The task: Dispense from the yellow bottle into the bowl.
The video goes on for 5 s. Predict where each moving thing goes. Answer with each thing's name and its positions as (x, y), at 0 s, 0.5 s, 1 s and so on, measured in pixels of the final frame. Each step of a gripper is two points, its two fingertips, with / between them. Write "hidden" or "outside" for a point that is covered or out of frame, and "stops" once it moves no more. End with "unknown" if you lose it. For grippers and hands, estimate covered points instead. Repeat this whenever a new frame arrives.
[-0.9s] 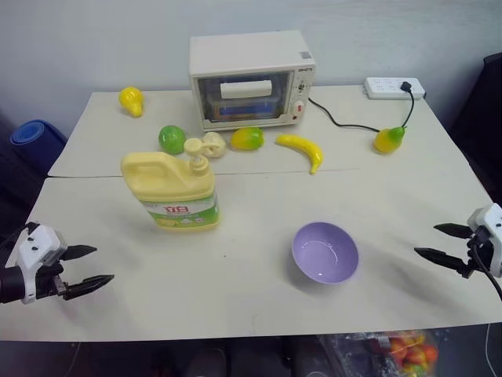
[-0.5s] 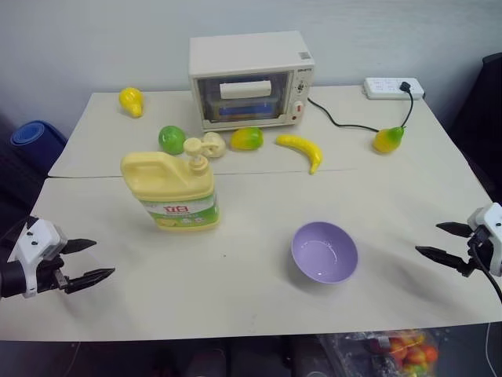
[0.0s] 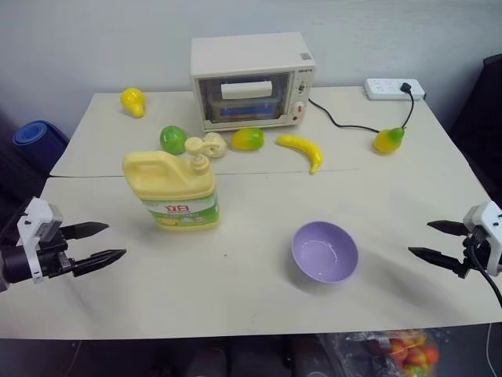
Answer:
purple bowl: (325, 252) (323, 251) (322, 251) (322, 251) (325, 249) (323, 246) (295, 205) (257, 170) (234, 150) (228, 147) (222, 144)
left gripper: (109, 225)/(126, 251) (169, 264)/(163, 319) (190, 265)/(178, 324) (198, 259)/(185, 317) (202, 253)/(188, 309) (205, 251)/(191, 306) (187, 147)/(184, 204) (170, 130)/(168, 150) (169, 123)/(168, 127) (175, 129)/(174, 133) (180, 136)/(180, 140)
right gripper: (427, 224)/(408, 248) (362, 243)/(351, 281) (320, 259)/(315, 280) (310, 268)/(305, 284) (307, 266)/(304, 276) (311, 263)/(305, 270) (292, 225)/(285, 235) (258, 188)/(251, 201) (239, 168)/(233, 184) (235, 166)/(230, 182) (232, 163)/(227, 180)

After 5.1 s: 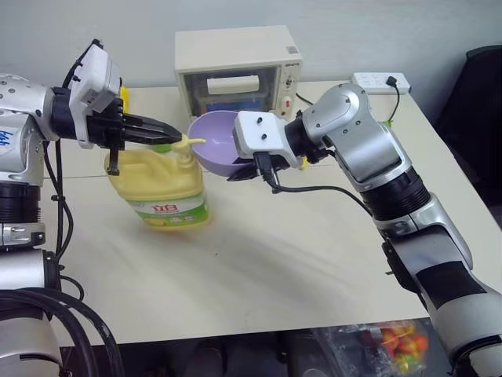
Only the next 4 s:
purple bowl: (222, 144) (222, 145) (221, 147) (221, 148) (222, 151) (224, 154) (224, 155) (229, 157) (282, 201)
left gripper: (182, 135)/(181, 139) (181, 136)/(180, 140) (179, 138)/(178, 142) (178, 139)/(177, 143) (180, 143)/(179, 146) (182, 146)/(180, 149) (183, 146)/(181, 149) (162, 115)/(161, 147) (147, 191)/(138, 244)
right gripper: (232, 163)/(227, 180) (232, 164)/(226, 181) (232, 165)/(226, 183) (231, 167)/(226, 184) (232, 170)/(227, 187) (233, 174)/(229, 189) (234, 175)/(229, 190) (237, 176)/(232, 192) (282, 218)/(276, 229)

